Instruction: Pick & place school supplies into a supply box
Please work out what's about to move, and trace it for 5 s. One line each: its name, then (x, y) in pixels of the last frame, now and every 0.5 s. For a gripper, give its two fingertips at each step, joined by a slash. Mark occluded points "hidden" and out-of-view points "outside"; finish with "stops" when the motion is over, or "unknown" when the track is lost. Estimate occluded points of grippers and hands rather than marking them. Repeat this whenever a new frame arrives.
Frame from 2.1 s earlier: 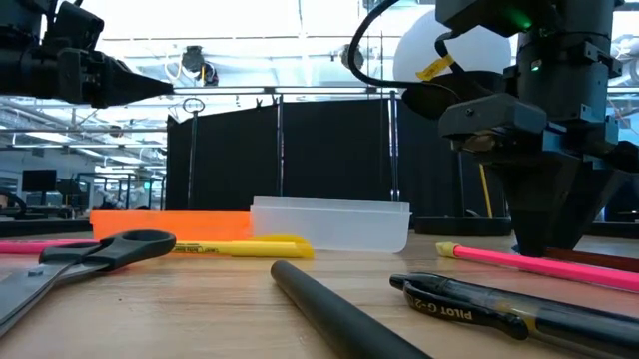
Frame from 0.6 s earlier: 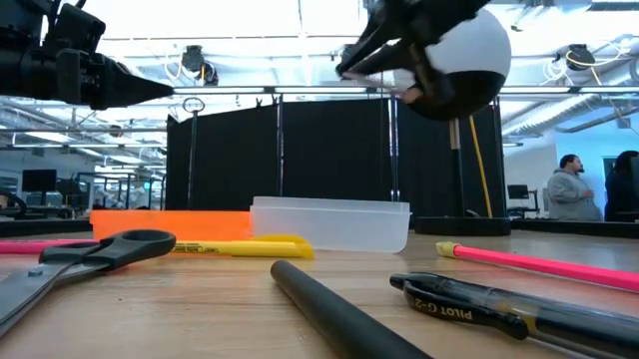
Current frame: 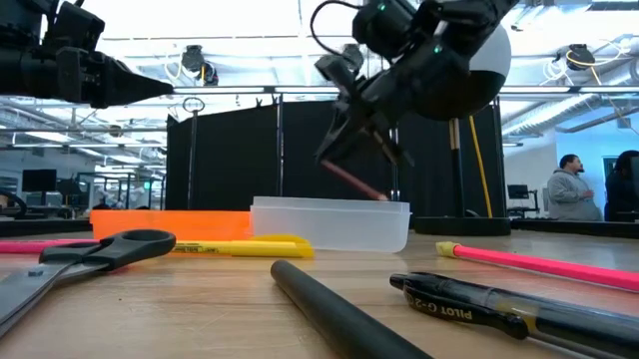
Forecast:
reddish-brown pencil: (354, 181) (361, 211) (366, 215) hidden hidden hidden hidden hidden hidden hidden hidden
clear supply box with orange lid: (255, 226) (255, 226) (266, 226) (266, 226) (267, 226) (274, 226) stops
robot's left gripper: (173, 88)/(173, 88) (174, 87)/(173, 87) (173, 89)/(173, 89) (174, 82)/(173, 82) (173, 75)/(173, 75) (174, 78)/(173, 78) stops
robot's right gripper: (316, 164)/(318, 165) (324, 196)/(326, 197) (327, 199)/(332, 203) (335, 206)/(344, 212) (352, 217)/(364, 223) (314, 148)/(326, 163) (378, 74)/(384, 87) (427, 112)/(430, 116) (508, 131)/(508, 131) (461, 196)/(463, 196) (447, 235)/(477, 234)

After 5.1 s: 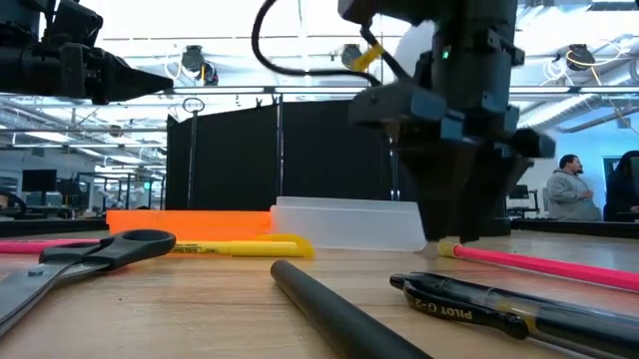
pink pencil: (547, 266) (549, 264) (556, 241) (542, 179) (457, 169) (371, 159) (368, 192) (365, 212) hidden hidden hidden
clear supply box with orange lid: (274, 226) (274, 226) (274, 226) (274, 226) (274, 226) (274, 226) (274, 226) (279, 226) (294, 225) stops
robot's right gripper: (442, 245)/(473, 244) (471, 288)/(488, 284) (493, 286)/(496, 286) (498, 186)/(501, 187) (377, 93)/(379, 95) (325, 148)/(327, 150) (313, 200)/(315, 202) (325, 213)/(327, 214) (330, 215)/(335, 217) (326, 212)/(336, 217) (314, 97)/(318, 104)

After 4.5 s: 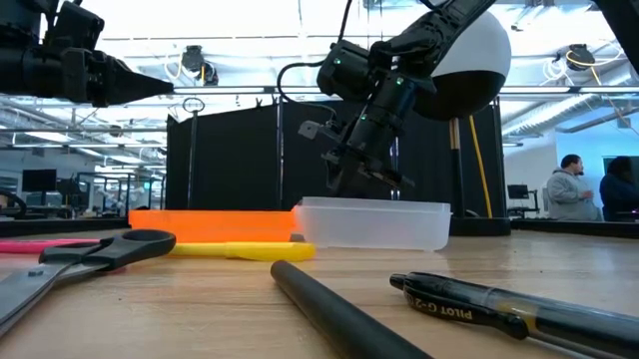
robot's left gripper: (174, 86)/(173, 86) (174, 86)/(173, 86) (174, 92)/(173, 91) (172, 98)/(173, 98) (172, 113)/(172, 112) (170, 124)/(171, 123) (156, 116)/(156, 115) (71, 186)/(68, 187) (57, 203)/(8, 208) (64, 236)/(14, 246) (56, 264)/(13, 277)
robot's right gripper: (326, 212)/(336, 217) (314, 97)/(318, 104) (361, 75)/(362, 75) (401, 97)/(401, 97) (425, 83)/(425, 83) (467, 74)/(467, 74) stops

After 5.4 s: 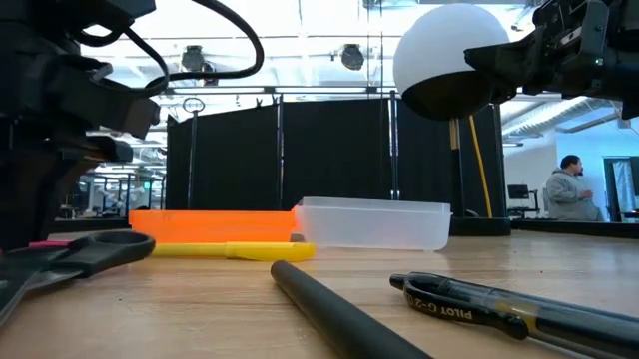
pink highlighter: (48, 247) (50, 237) (42, 243) (35, 248) (35, 248) (35, 248) (35, 248) (35, 248) (34, 248) (28, 247) (23, 245)
yellow highlighter: (227, 250) (247, 250) stops
robot's left gripper: (19, 277)/(11, 279) outside outside (18, 133)/(7, 130) (119, 175)/(80, 178) (117, 129)/(62, 140) (53, 175)/outside outside outside outside outside
robot's right gripper: (467, 72)/(467, 72) (467, 72)/(467, 72) (467, 72)/(467, 72) (467, 72)/(467, 72) (467, 82)/(467, 82) (467, 88)/(467, 88) stops

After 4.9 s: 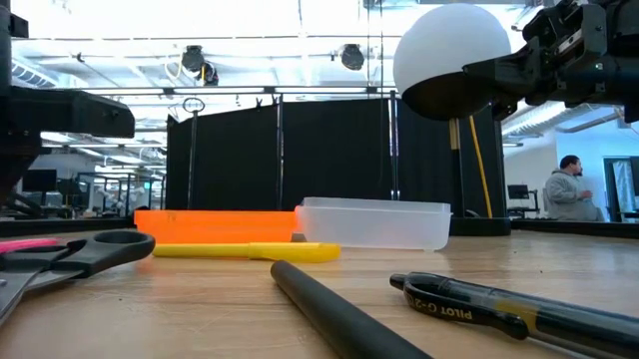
pink highlighter: (23, 246) (24, 242) (34, 243) (36, 243) (36, 243) (36, 243) (36, 243) (29, 245) (27, 215) (134, 151) (299, 124)
robot's left gripper: outside outside outside (38, 240)/(28, 241) (73, 225)/(17, 228) (82, 228)/(46, 229) (68, 263)/(33, 265) (28, 285)/(12, 286) (25, 247)/(8, 248) (164, 139)/(152, 141) (332, 122)/(323, 127)

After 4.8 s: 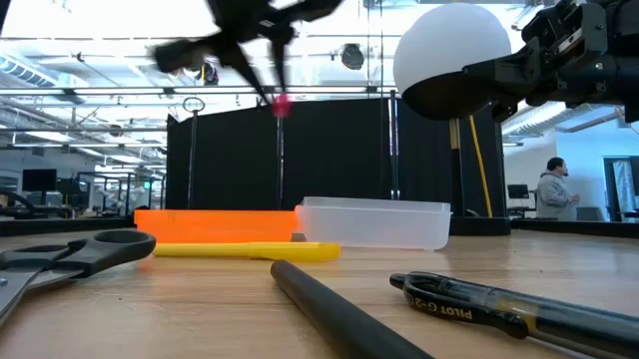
pink highlighter: (282, 106) (326, 152) hidden hidden hidden hidden hidden hidden hidden hidden hidden
robot's left gripper: (287, 116)/(279, 119) (339, 152)/(332, 155) (330, 207)/(324, 210) (330, 214)/(321, 218) (314, 33)/(303, 43) (221, 40)/(220, 39) (194, 104)/(193, 103) (184, 75)/(184, 75) (162, 68)/(162, 68) (162, 100)/(161, 100) (165, 76)/(164, 75)
robot's right gripper: (467, 89)/(467, 89) (467, 89)/(467, 89) (467, 81)/(467, 81) (467, 79)/(467, 79) (467, 79)/(467, 79) (467, 86)/(467, 86) (467, 86)/(467, 86) (467, 87)/(467, 87) (467, 93)/(467, 93) (468, 98)/(468, 98) outside

